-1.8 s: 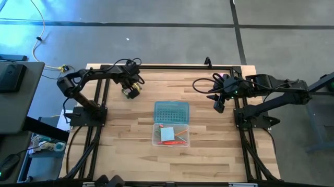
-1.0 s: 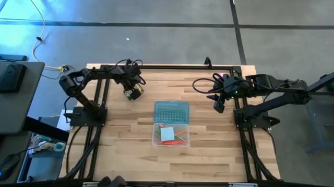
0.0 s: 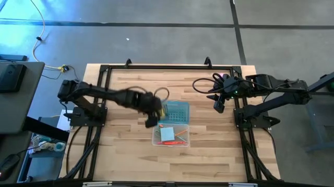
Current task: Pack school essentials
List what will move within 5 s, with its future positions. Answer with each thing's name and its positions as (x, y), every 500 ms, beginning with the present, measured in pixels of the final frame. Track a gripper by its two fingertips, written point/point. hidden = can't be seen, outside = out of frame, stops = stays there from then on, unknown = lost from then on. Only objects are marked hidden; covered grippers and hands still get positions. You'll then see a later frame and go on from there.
yellow crayon box: (158, 111) (163, 129) (164, 134) (164, 138) stops
robot's left gripper: (156, 106)/(158, 117) (163, 125)/(164, 136) (165, 129)/(166, 142) (165, 128)/(165, 141) (153, 112)/(154, 126) (136, 98)/(139, 110) (139, 98)/(142, 108) (141, 100)/(143, 110) (141, 107)/(144, 117) (143, 119)/(147, 129) (142, 132)/(148, 142)
robot's right gripper: (207, 96)/(208, 92) (207, 96)/(208, 92) (207, 96)/(208, 92) (207, 96)/(208, 92) (207, 96)/(208, 92) (203, 92)/(205, 88) (198, 82)/(200, 79) (189, 92)/(192, 90) (187, 99)/(189, 96) (189, 94)/(191, 91) (185, 96)/(188, 92)

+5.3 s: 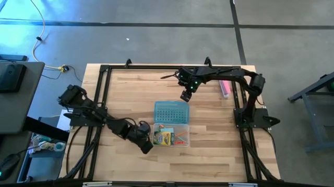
yellow crayon box: (164, 138) (164, 138) (164, 138) (164, 138) (163, 138) (162, 137) (162, 135) (161, 133) (162, 129) (164, 125) (164, 124)
robot's left gripper: (146, 138)/(153, 147) (147, 138)/(154, 146) (147, 138)/(154, 146) (147, 138)/(155, 146) (148, 138)/(156, 145) (148, 138)/(156, 144) (148, 136)/(157, 141) (149, 132)/(159, 137) (150, 131)/(159, 136) (151, 127)/(160, 131) (152, 126)/(161, 130)
robot's right gripper: (184, 97)/(187, 93) (183, 101)/(185, 97) (185, 102)/(187, 98) (183, 102)/(185, 99) (183, 104)/(184, 101) (182, 105)/(183, 102) (179, 108)/(180, 105) (180, 112)/(181, 109) (181, 112)/(183, 109) (180, 116)/(181, 113) (179, 122)/(180, 118)

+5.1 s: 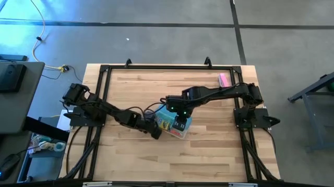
robot's left gripper: (153, 128)/(161, 133) (144, 132)/(151, 141) (138, 114)/(145, 125) (137, 106)/(143, 117) (142, 104)/(148, 114) (146, 110)/(151, 119) (147, 116)/(152, 125) (143, 115)/(148, 125) (152, 108)/(154, 115) (157, 115)/(157, 115) (158, 118)/(158, 118)
robot's right gripper: (179, 122)/(180, 118) (179, 120)/(180, 116) (188, 120)/(190, 116) (198, 124)/(200, 121) (190, 133)/(193, 131) (189, 129)/(192, 127) (190, 119)/(192, 117) (194, 118)/(196, 116) (183, 113)/(184, 113) (182, 116)/(182, 116) (182, 120)/(182, 120)

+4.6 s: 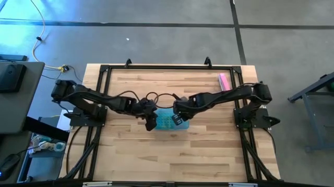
robot's left gripper: (157, 116)/(157, 116) (158, 118)/(158, 119) (158, 119)/(158, 119) (154, 111)/(154, 111) (139, 97)/(139, 97) (132, 99)/(132, 99) (133, 104)/(133, 104) stops
robot's right gripper: (182, 117)/(182, 117) (182, 121)/(182, 121) (182, 119)/(182, 119) (183, 109)/(183, 109) (188, 95)/(188, 95) (190, 94)/(190, 94) (200, 94)/(200, 94) (221, 88)/(221, 88) (223, 92)/(223, 92) (221, 97)/(221, 97) (212, 106)/(212, 106)

